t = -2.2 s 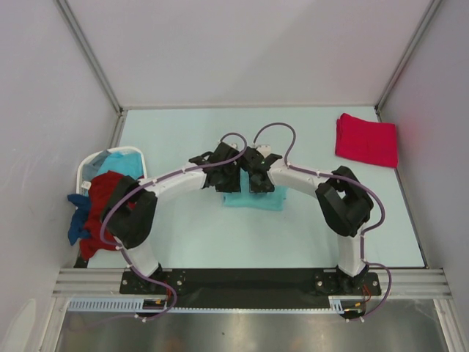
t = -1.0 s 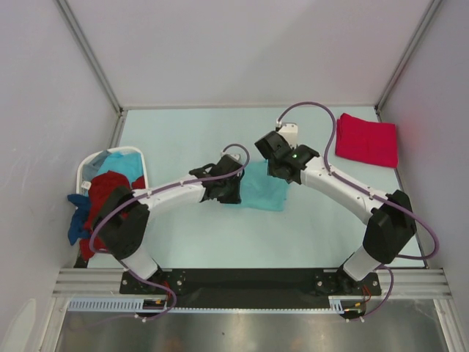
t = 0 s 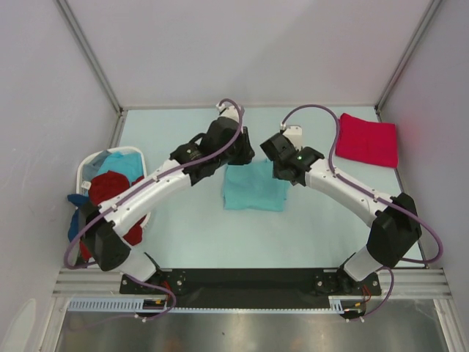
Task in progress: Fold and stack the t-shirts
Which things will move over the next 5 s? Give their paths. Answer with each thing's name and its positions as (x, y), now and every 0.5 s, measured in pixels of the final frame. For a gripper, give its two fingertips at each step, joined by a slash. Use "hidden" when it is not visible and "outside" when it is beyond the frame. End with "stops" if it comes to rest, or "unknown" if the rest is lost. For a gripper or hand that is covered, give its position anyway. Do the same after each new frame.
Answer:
robot's left gripper: (248, 154)/(254, 154) (246, 186)/(250, 186) (244, 199)/(247, 200) (244, 205)/(247, 205) (252, 174)/(255, 175) (251, 192)/(254, 192) (251, 198)/(254, 198) (268, 160)/(272, 161) (265, 182)/(268, 183) (264, 163)/(268, 164) (258, 160)/(262, 160)
robot's right gripper: (282, 171)/(292, 171) (291, 166)/(300, 167) (289, 165)/(298, 166) (291, 169)/(301, 170) (291, 169)/(300, 169) (296, 166)/(305, 167) (295, 167)/(304, 168) (294, 167)/(304, 168) (298, 167)/(308, 168) stops

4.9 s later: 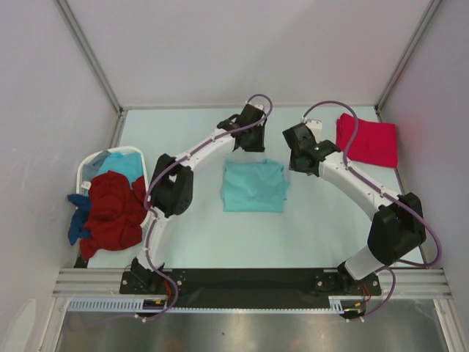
robot's left gripper: (260, 151)/(264, 151) (257, 165)/(261, 165) (255, 169)/(259, 170) (231, 144)/(254, 143) (216, 175)/(239, 174) (219, 171)/(242, 168) (210, 169)/(235, 169) (210, 159)/(235, 159) (205, 163)/(228, 161) (214, 164)/(236, 162) (219, 169)/(240, 168)
robot's right gripper: (298, 165)/(308, 167) (299, 166)/(309, 167) (300, 167)/(309, 168) (299, 159)/(309, 160) (291, 163)/(302, 165) (282, 168)/(294, 170) (278, 167)/(299, 169) (289, 163)/(303, 166) (280, 164)/(292, 166) (278, 166)/(288, 168) (275, 171)/(284, 173)

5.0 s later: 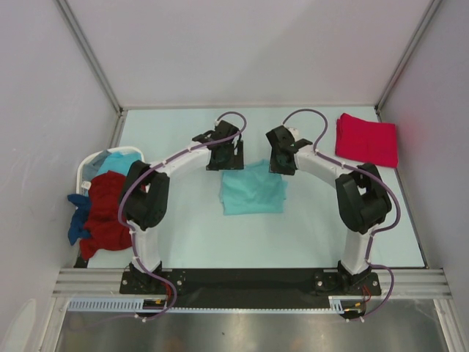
teal t-shirt: (254, 188) (254, 188) (254, 188) (254, 188) (254, 188) (253, 188) (253, 187) (253, 183) (252, 177) (251, 173) (251, 171)
robot's left gripper: (219, 169)/(240, 169) (220, 173)/(239, 172) (221, 171)/(241, 171) (223, 169)/(242, 168) (224, 172)/(241, 171) (231, 171)/(231, 171) (230, 169)/(230, 169) (232, 160)/(232, 160) (234, 149)/(234, 149) (231, 155)/(231, 155) (233, 143)/(233, 143)
robot's right gripper: (275, 171)/(284, 172) (275, 175)/(284, 176) (274, 170)/(282, 171) (275, 168)/(280, 168) (276, 168)/(279, 169) (277, 169)/(277, 169) (278, 168)/(278, 168) (277, 160)/(277, 160) (277, 151)/(277, 151) (277, 155)/(277, 155) (279, 150)/(279, 150)

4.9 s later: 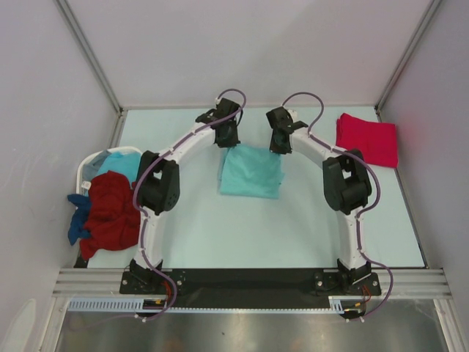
robot's left gripper: (233, 146)/(233, 146) (231, 149)/(231, 149) (221, 150)/(234, 149) (225, 146)/(229, 146) (237, 171)/(238, 171) (239, 180)/(239, 180) (237, 163)/(239, 162) (231, 182)/(233, 181) (233, 187)/(235, 187) (236, 167)/(238, 167) (236, 150)/(238, 150)
robot's right gripper: (278, 152)/(278, 152) (277, 151)/(277, 151) (276, 152)/(281, 153) (268, 151)/(269, 151) (267, 168)/(267, 168) (268, 175)/(268, 175) (263, 159)/(264, 159) (257, 172)/(258, 172) (259, 180)/(259, 180) (260, 156)/(261, 156) (266, 140)/(266, 140)

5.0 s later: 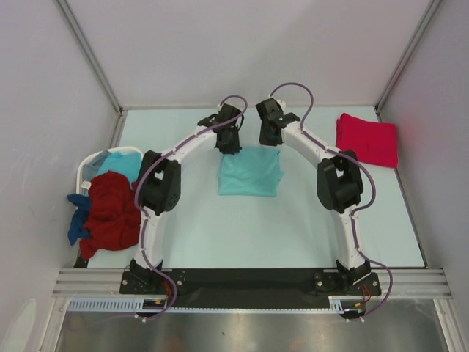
robot's left gripper: (235, 153)/(237, 153) (236, 162)/(238, 162) (237, 164)/(239, 164) (228, 161)/(236, 160) (214, 172)/(225, 171) (212, 183)/(223, 181) (217, 168)/(228, 167) (217, 170)/(229, 169) (217, 166)/(229, 165) stops
robot's right gripper: (266, 143)/(267, 143) (270, 151)/(270, 151) (270, 160)/(271, 160) (274, 157)/(279, 158) (283, 174)/(293, 175) (281, 183)/(291, 184) (275, 178)/(288, 179) (274, 177)/(287, 179) (273, 174)/(284, 176) (270, 166)/(282, 168) (272, 165)/(285, 168)

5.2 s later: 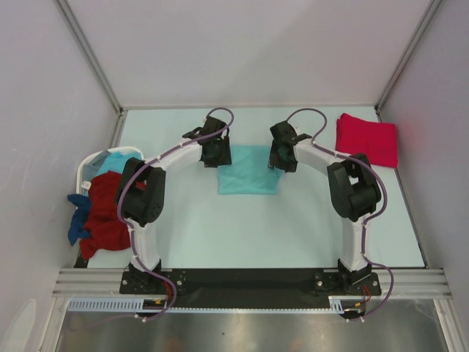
teal t-shirt: (249, 169) (249, 169) (249, 169) (249, 169) (249, 169) (251, 168) (252, 166) (259, 158) (265, 153) (267, 148) (266, 153)
robot's left gripper: (217, 166)/(229, 164) (217, 167)/(229, 165) (216, 171)/(227, 169) (221, 171)/(231, 169) (226, 170)/(227, 170) (227, 170)/(227, 170) (229, 166)/(229, 166) (243, 150)/(243, 150) (253, 146)/(253, 146) (256, 138)/(256, 138) (249, 148)/(249, 148)
robot's right gripper: (273, 168)/(285, 170) (273, 170)/(285, 172) (273, 170)/(285, 172) (273, 169)/(284, 172) (274, 169)/(278, 170) (275, 170)/(275, 170) (277, 170)/(277, 170) (282, 162)/(282, 162) (287, 156)/(287, 156) (292, 155)/(292, 155) (290, 159)/(290, 159)

